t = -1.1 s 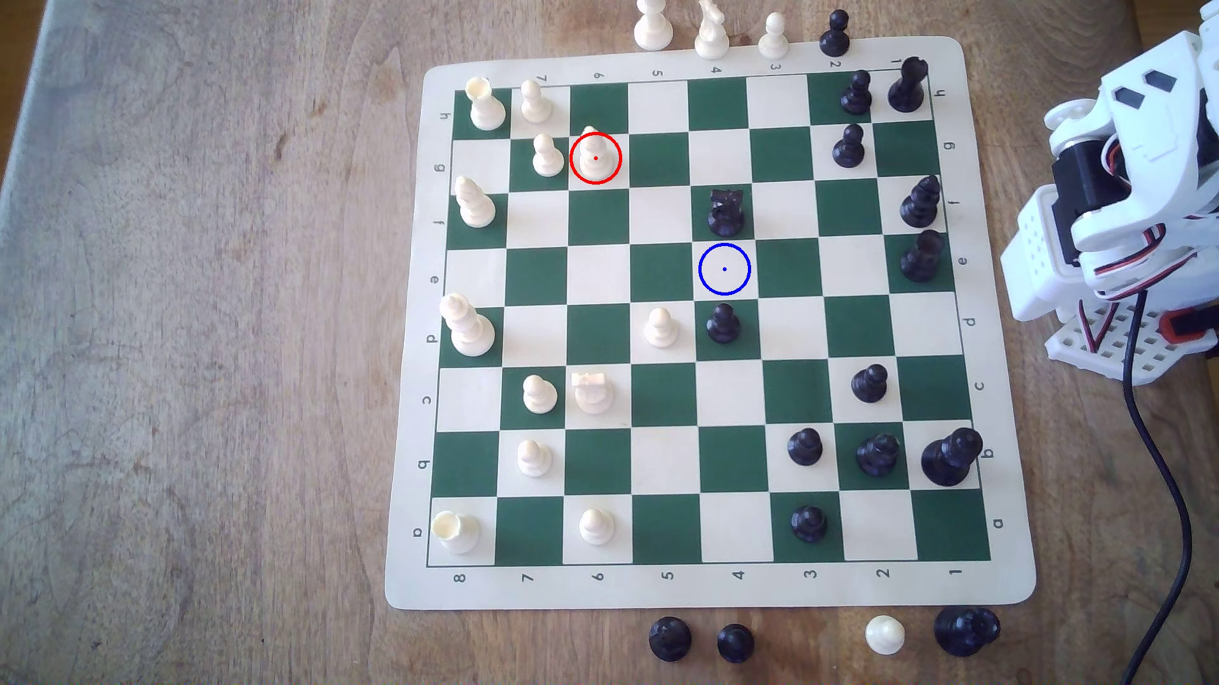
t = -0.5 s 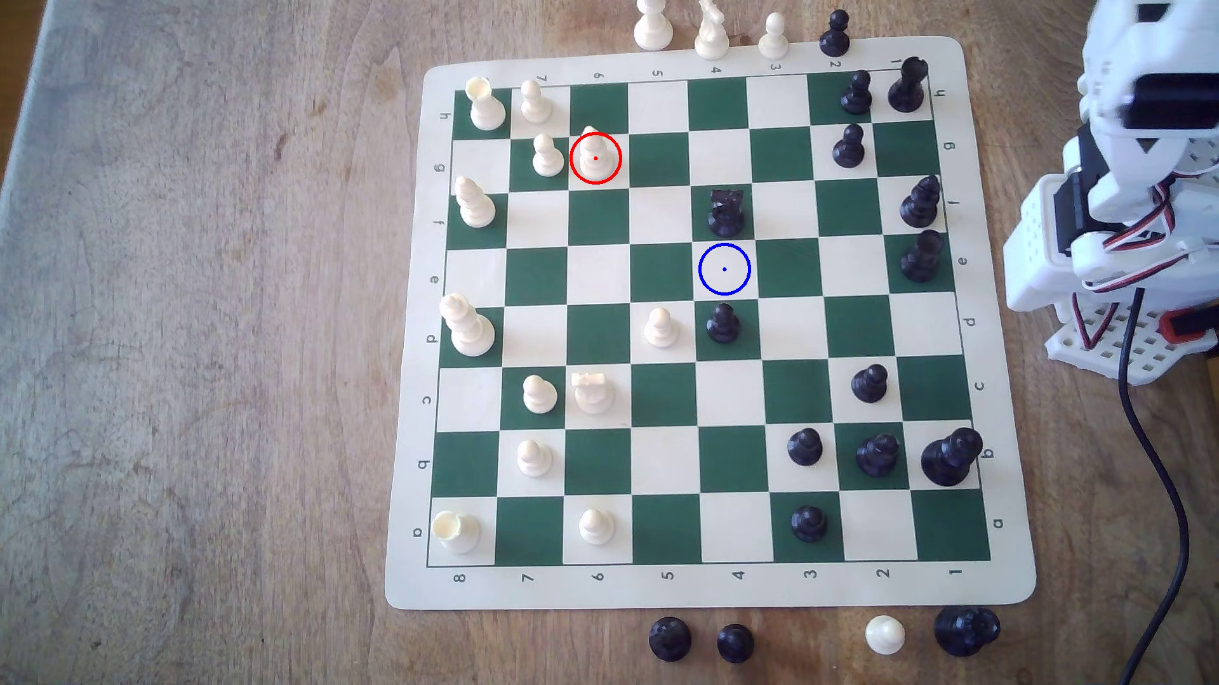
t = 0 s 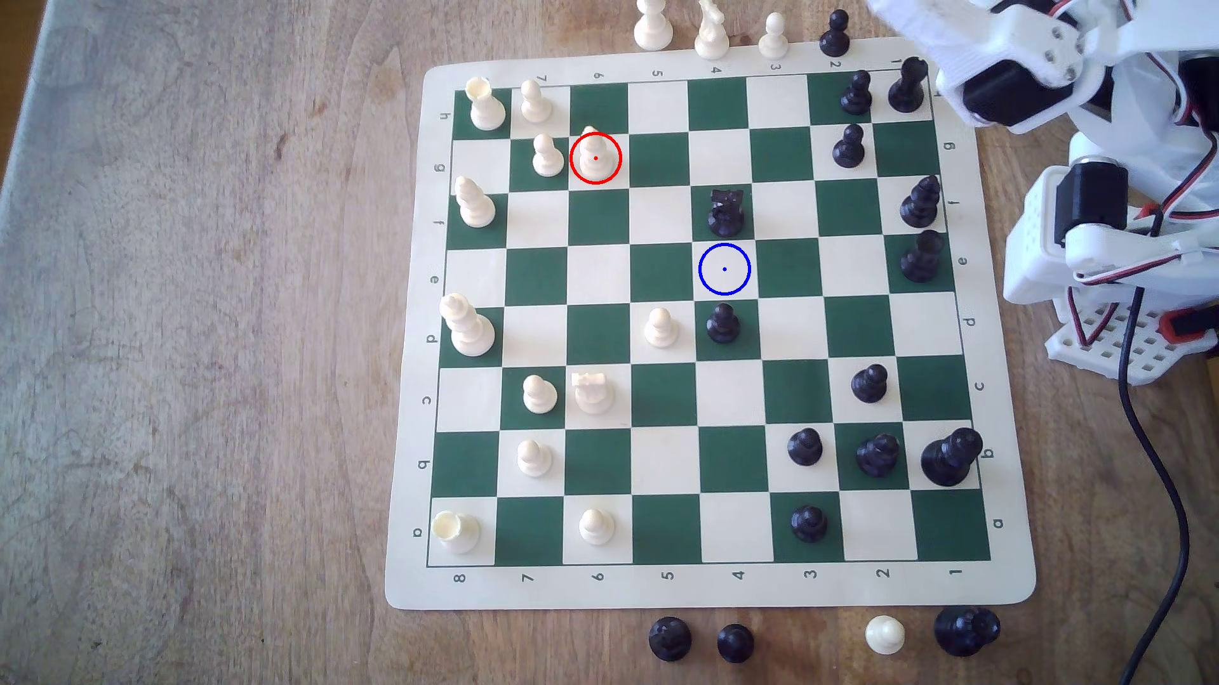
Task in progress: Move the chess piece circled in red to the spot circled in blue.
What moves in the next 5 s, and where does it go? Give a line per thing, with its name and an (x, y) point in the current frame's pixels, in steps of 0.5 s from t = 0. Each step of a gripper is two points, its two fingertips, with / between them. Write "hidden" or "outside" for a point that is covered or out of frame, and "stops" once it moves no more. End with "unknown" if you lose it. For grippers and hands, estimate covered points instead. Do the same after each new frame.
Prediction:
white chess bishop: (594, 154) (594, 154) (594, 154) (594, 154) (594, 154) (594, 154) (594, 154) (595, 155) (596, 155) (596, 156) (633, 164)
gripper: outside (758, 122)/(758, 122) (655, 151)/(659, 136) (609, 136)/(621, 105) (581, 145)/(594, 114) (584, 152)/(597, 124) (582, 159)/(594, 132) (576, 150)/(589, 124) (580, 160)/(592, 135) (576, 172)/(583, 155) (582, 172)/(586, 162)

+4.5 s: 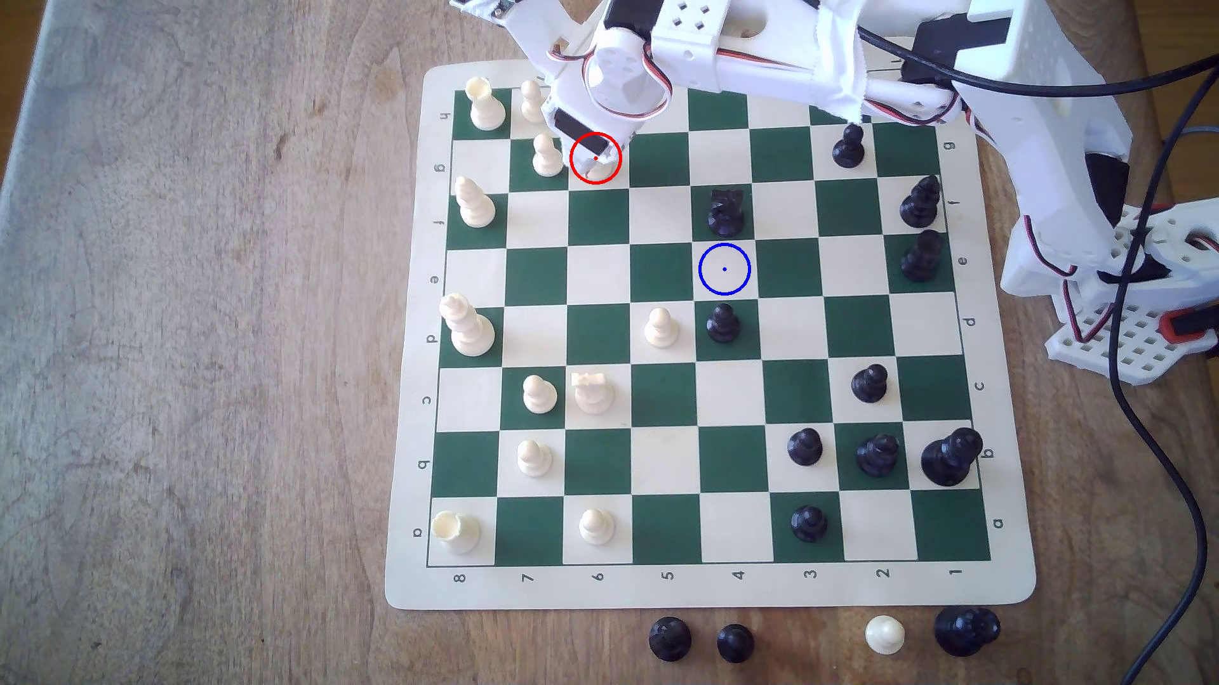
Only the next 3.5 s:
white chess bishop: (596, 156) (633, 164) (670, 172) (701, 186) (711, 220) (722, 254) (724, 264) (724, 266)
gripper: (576, 172)/(583, 155) (582, 172)/(586, 162) (609, 136)/(614, 125) (711, 205)/(713, 193) (729, 262)/(730, 250) (710, 277)/(712, 265) stops

